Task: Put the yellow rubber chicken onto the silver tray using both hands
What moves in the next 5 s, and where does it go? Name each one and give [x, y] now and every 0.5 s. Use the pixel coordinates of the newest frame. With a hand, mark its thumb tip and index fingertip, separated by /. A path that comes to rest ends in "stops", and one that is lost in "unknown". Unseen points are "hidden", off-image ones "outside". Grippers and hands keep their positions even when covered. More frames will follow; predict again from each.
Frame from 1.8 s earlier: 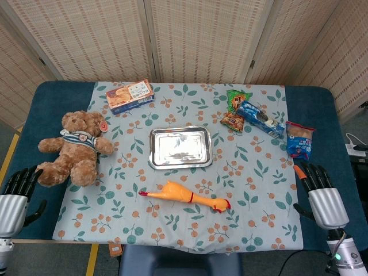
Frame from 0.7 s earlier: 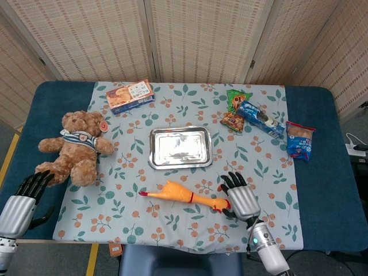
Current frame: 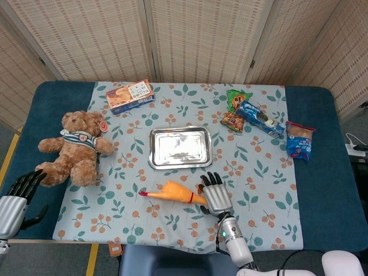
yellow rubber chicken: [185, 195] [184, 197] [183, 194] [182, 189] [177, 185] [171, 181] [169, 179] [168, 179] [167, 178] stops
left robot hand: [47, 206]/[46, 174] [46, 205]/[44, 172] [46, 204]/[44, 173] [68, 212]/[71, 181] [106, 206]/[112, 174] [142, 191]/[149, 159] [159, 192]/[167, 160] [165, 190]/[172, 159] [166, 186]/[170, 168] [162, 183]/[165, 169] [161, 185]/[166, 162]
right robot hand: [201, 206]/[200, 185] [202, 206]/[200, 187] [200, 202]/[199, 186] [199, 197]/[199, 183] [196, 193]/[196, 180] [191, 189]/[191, 177] [188, 187]/[189, 175] [186, 187]/[186, 175] stops

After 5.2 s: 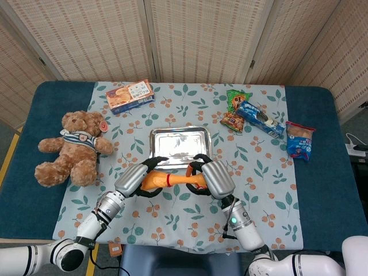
yellow rubber chicken: [165, 180] [166, 178] [165, 176] [166, 175] [168, 174] [173, 169] [184, 155] [187, 146] [182, 142] stops
left robot hand: [162, 187]/[168, 159] [161, 188]/[167, 155] [157, 184]/[163, 159] [155, 179]/[161, 165] [154, 180]/[160, 162] [148, 179]/[154, 149] [113, 166]/[115, 133] [109, 170]/[111, 138] [110, 170]/[113, 138] stops
right robot hand: [187, 184]/[188, 174] [187, 184]/[188, 174] [187, 183]/[188, 174] [187, 183]/[189, 174] [189, 181]/[191, 172] [193, 177]/[194, 168] [203, 163]/[206, 154] [205, 155]/[208, 147] [200, 153]/[203, 146] [200, 157]/[202, 150] [206, 163]/[205, 136]

